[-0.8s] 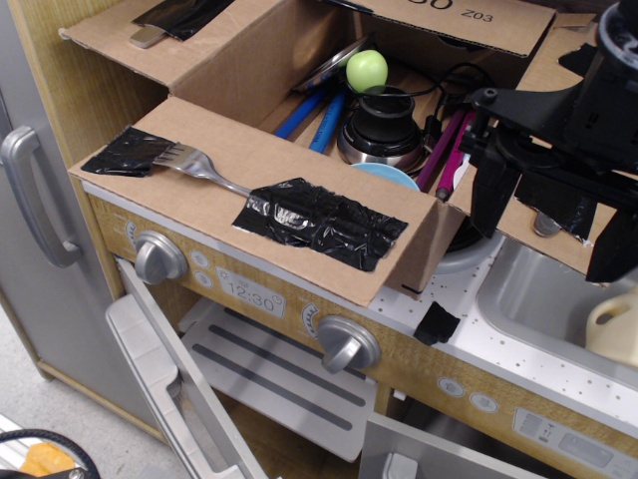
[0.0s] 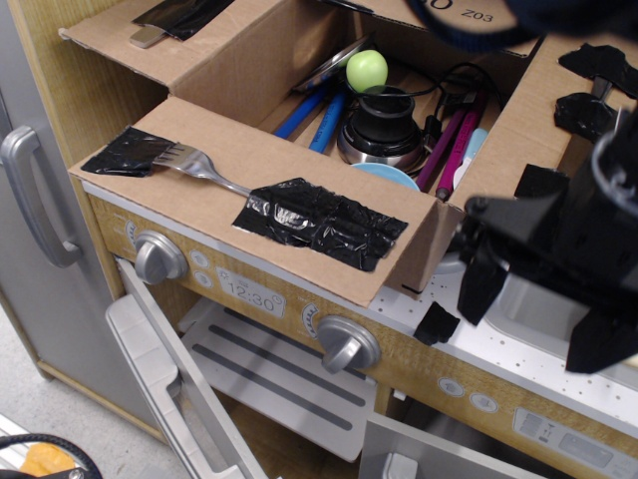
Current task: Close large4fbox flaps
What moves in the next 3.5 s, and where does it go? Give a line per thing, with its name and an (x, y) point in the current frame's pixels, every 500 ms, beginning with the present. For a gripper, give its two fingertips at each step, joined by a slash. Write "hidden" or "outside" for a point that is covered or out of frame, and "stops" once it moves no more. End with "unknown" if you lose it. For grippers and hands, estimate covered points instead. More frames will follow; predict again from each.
cardboard box with flaps: (341, 140) (341, 137) (341, 134) (339, 125) (341, 134) stops
black robot gripper: (472, 323)/(576, 371) (408, 320)/(497, 372) (344, 317)/(418, 372) (335, 254)/(397, 315) (373, 124)/(426, 190) (370, 93)/(425, 145) (373, 113)/(430, 154) (376, 137)/(434, 174)

